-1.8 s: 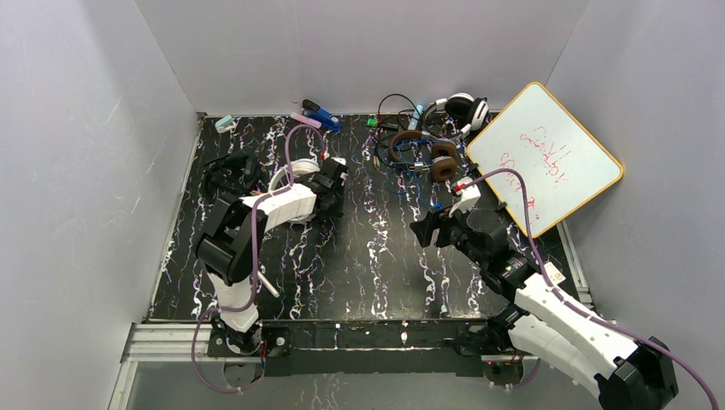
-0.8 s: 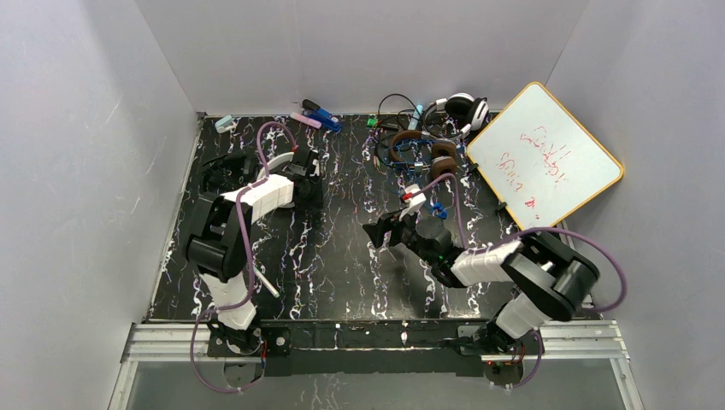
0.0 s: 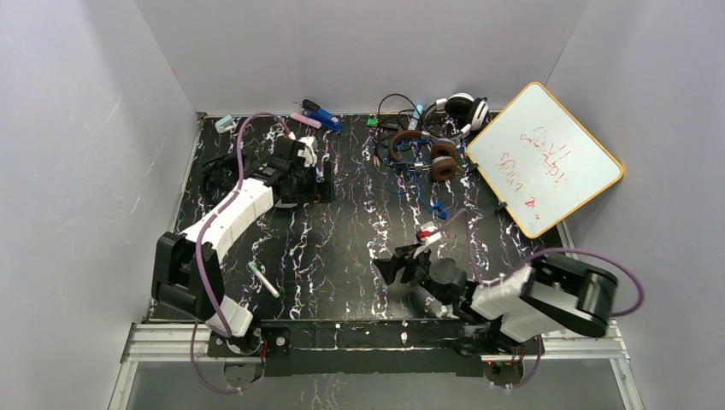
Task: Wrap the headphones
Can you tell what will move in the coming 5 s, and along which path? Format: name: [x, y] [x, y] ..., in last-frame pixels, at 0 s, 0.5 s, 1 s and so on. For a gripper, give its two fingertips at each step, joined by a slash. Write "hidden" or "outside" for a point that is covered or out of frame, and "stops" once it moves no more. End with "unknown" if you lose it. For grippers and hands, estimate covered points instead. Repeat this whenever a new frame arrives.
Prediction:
robot's left gripper: [308, 200]/[335, 198] [307, 203]/[336, 199] [312, 199]/[339, 192] [314, 195]/[341, 189] [317, 196]/[344, 190] [324, 200]/[349, 193] [337, 195]/[363, 191] [316, 196]/[344, 191] [310, 194]/[339, 190] [300, 197]/[330, 194] [299, 197]/[330, 195]
robot's right gripper: [375, 258]/[396, 248] [395, 252]/[415, 244] [399, 258]/[423, 251] [400, 263]/[423, 257] [402, 256]/[426, 247] [400, 214]/[422, 210] [425, 187]/[452, 194] [442, 196]/[470, 203] [416, 173]/[444, 177] [394, 142]/[416, 142] [387, 163]/[400, 161]

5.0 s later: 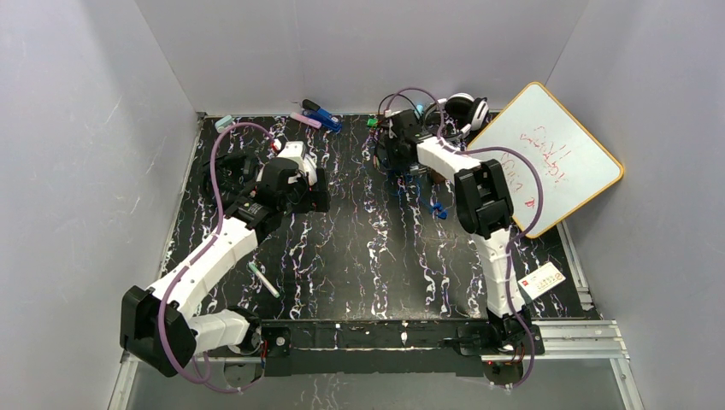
brown headphones with blue cable: [424, 155] [456, 134] [425, 186] [403, 254] [400, 256] [400, 256] [400, 256] [400, 255] [403, 251] stops
robot's left gripper: [299, 197]/[330, 195] [295, 194]/[326, 192] [285, 192]/[318, 187] [290, 221]/[321, 212] [309, 233]/[336, 225] [298, 225]/[328, 217] [292, 226]/[322, 217] [302, 227]/[331, 220] [336, 239]/[362, 236] [350, 241]/[374, 240] [370, 241]/[374, 241]
robot's right gripper: [389, 165]/[397, 163] [398, 135]/[400, 134] [392, 192]/[393, 191] [369, 257]/[376, 251] [365, 247]/[371, 243] [360, 268]/[368, 263] [355, 271]/[365, 265] [358, 256]/[358, 256] [437, 219]/[437, 219] [463, 234]/[463, 234] [451, 239]/[451, 239]

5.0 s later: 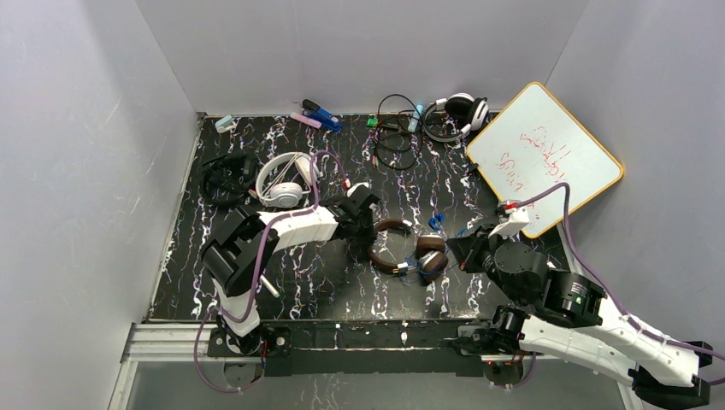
brown headphones with blue cable: [408, 250] [381, 182] [339, 180] [337, 186] [340, 182] [340, 161] [341, 159] [341, 172] [336, 182] [346, 172] [325, 131]
robot's left gripper: [371, 241]/[373, 240] [340, 183]/[341, 183] [292, 172]/[292, 172] [292, 171]/[292, 171] [294, 172]/[294, 172] [291, 150]/[291, 150] [293, 147]/[293, 147] [289, 173]/[290, 173] [287, 175]/[287, 175] [307, 182]/[307, 182] [285, 143]/[285, 143]
robot's right gripper: [448, 240]/[448, 240] [439, 254]/[439, 254] [453, 233]/[473, 240] [374, 248]/[404, 235] [351, 247]/[370, 231] [358, 251]/[375, 230] [363, 247]/[378, 230] [371, 218]/[371, 218] [424, 189]/[424, 189] [349, 228]/[349, 228] [354, 276]/[354, 276]

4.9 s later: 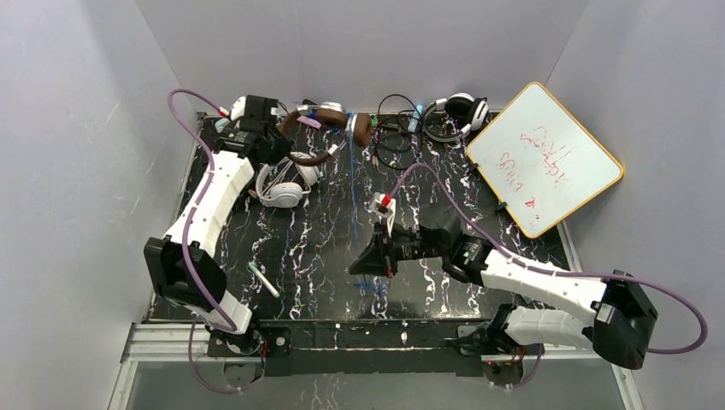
brown headphones with blue cable: [324, 133] [329, 122] [326, 126] [322, 136] [321, 177] [327, 197] [337, 208] [335, 215] [334, 213] [336, 223] [334, 206]
robot's left gripper: [288, 150]/[288, 150] [295, 136]/[295, 136] [292, 138]/[292, 138] [282, 146]/[282, 146] [284, 177]/[284, 177] [285, 187]/[285, 187] [303, 193]/[303, 193] [301, 196]/[301, 196] [295, 196]/[296, 196] [298, 206]/[298, 206] [295, 193]/[295, 193]
robot's right gripper: [349, 270]/[349, 270] [363, 268]/[364, 267] [382, 253]/[382, 253] [394, 252]/[394, 252] [395, 182]/[395, 182] [473, 158]/[473, 158] [487, 172]/[488, 172] [514, 161]/[515, 161] [505, 164]/[505, 164] [529, 164]/[529, 164] [510, 165]/[510, 165]

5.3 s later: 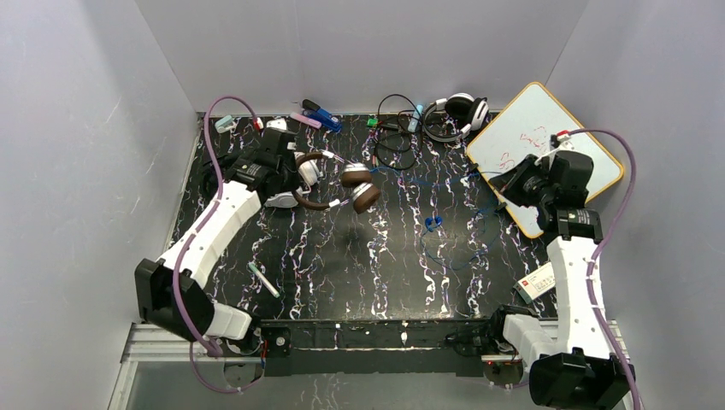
brown headphones with blue cable: [335, 182] [345, 174] [356, 148] [364, 149] [366, 163] [350, 222] [341, 230] [351, 203] [357, 176] [362, 150] [367, 136]
robot's left gripper: [294, 181]/[294, 181] [308, 179]/[308, 179] [317, 161]/[317, 161] [327, 152]/[327, 152] [333, 170]/[333, 170] [321, 193]/[321, 193] [324, 190]/[324, 190] [322, 173]/[322, 173] [308, 166]/[308, 166] [310, 154]/[310, 154] [317, 141]/[317, 141]
robot's right gripper: [491, 179]/[491, 179] [435, 190]/[435, 189] [381, 235]/[381, 235] [374, 251]/[374, 251] [399, 216]/[399, 216] [388, 202]/[388, 202] [381, 215]/[381, 215] [367, 215]/[367, 215] [359, 218]/[359, 219] [374, 234]/[376, 235] [380, 235]/[390, 229]

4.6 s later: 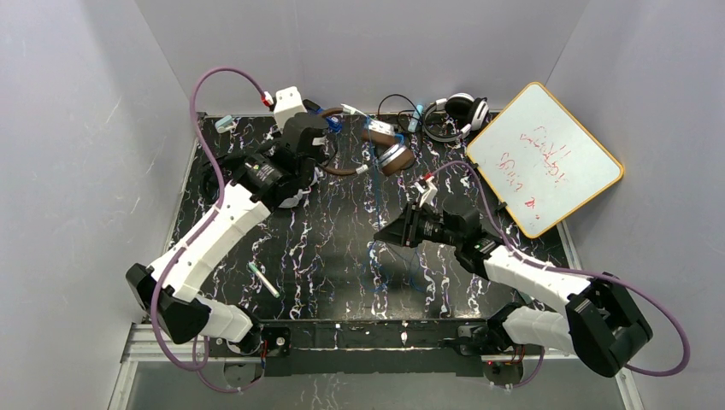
brown headphones with blue cable: [364, 143] [368, 134] [372, 128] [375, 121] [376, 117] [378, 109] [381, 107] [382, 107] [381, 106] [381, 113] [381, 134]
robot's left gripper: [312, 145]/[312, 145] [317, 135]/[317, 135] [320, 126]/[320, 125] [323, 123]/[323, 122] [324, 119]/[324, 119] [324, 109]/[324, 109] [329, 110]/[329, 110] [330, 109]/[330, 109] [329, 109]/[329, 109] [329, 108]/[329, 108] [323, 105]/[323, 105]
robot's right gripper: [374, 234]/[379, 234] [380, 235]/[392, 228] [387, 230]/[402, 217] [381, 230]/[397, 219] [390, 218]/[390, 218] [391, 231]/[401, 226] [389, 207]/[408, 200] [383, 195]/[393, 188] [384, 192]/[389, 188] [387, 194]/[387, 194] [397, 237]/[397, 237]

